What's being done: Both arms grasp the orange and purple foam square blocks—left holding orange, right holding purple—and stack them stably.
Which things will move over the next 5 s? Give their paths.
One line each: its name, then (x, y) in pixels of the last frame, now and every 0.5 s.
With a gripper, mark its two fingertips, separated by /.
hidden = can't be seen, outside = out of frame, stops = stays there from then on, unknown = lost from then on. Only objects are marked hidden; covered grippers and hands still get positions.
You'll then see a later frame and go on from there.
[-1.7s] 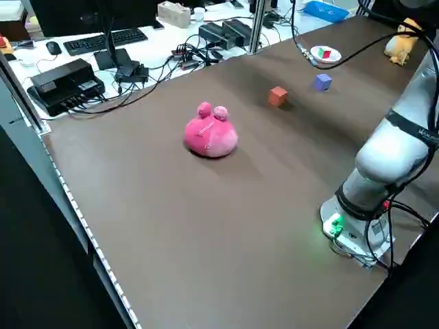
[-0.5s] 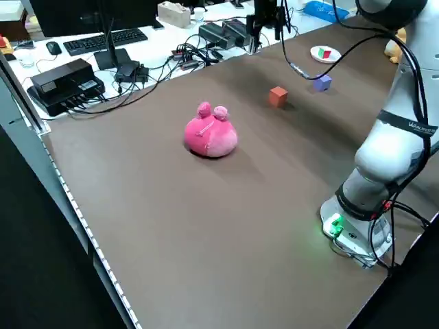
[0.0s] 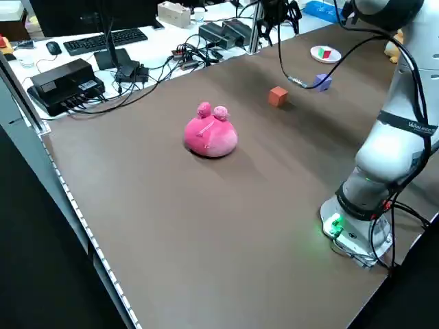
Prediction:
left gripper: (270, 46)/(297, 34) (256, 49)/(281, 50) (254, 57)/(277, 64) (257, 68)/(279, 78) (260, 76)/(281, 87) (264, 82)/(284, 94) (266, 87)/(286, 99) (268, 89)/(287, 102) (270, 91)/(285, 102) stops
right gripper: outside outside outside (328, 48)/(350, 58) (324, 54)/(346, 64) (320, 62)/(341, 71) (316, 69)/(337, 78) (314, 74)/(335, 83) (314, 77)/(333, 84) (315, 78)/(331, 84) (314, 76)/(329, 81)

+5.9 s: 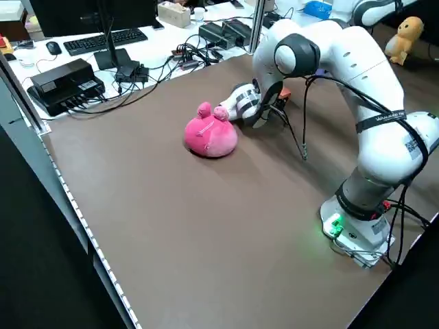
orange foam block: (281, 96) (292, 88) (303, 86) (313, 85) stops
left gripper: (274, 91)/(287, 100) (286, 84)/(298, 93) (297, 82)/(309, 91) (307, 80)/(320, 89) stops
right gripper: (312, 71)/(327, 77) (313, 64)/(328, 70) (314, 61)/(328, 68) (314, 59)/(328, 65) (314, 62)/(328, 68) (313, 66)/(327, 73) (312, 69)/(327, 75) stops

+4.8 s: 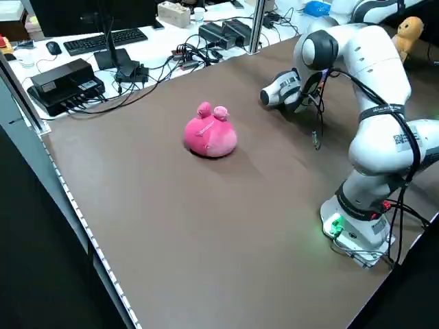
left gripper: (309, 82)/(321, 90) (309, 82)/(321, 90) (309, 82)/(321, 90) (308, 81)/(321, 91) (305, 80)/(321, 91) (303, 79)/(321, 92) (296, 77)/(316, 91) (285, 74)/(305, 88) (269, 64)/(290, 77) (268, 63)/(293, 69) (267, 61)/(296, 62)

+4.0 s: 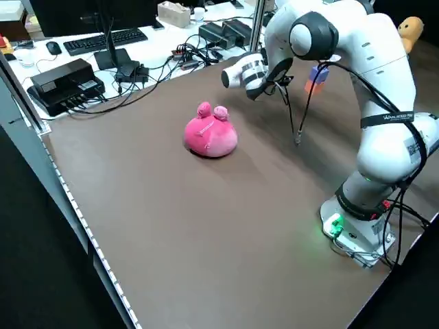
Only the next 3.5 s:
left gripper: (269, 64)/(290, 77) (268, 63)/(293, 69) (267, 61)/(296, 62) (264, 59)/(295, 53) (256, 54)/(280, 42) outside outside outside

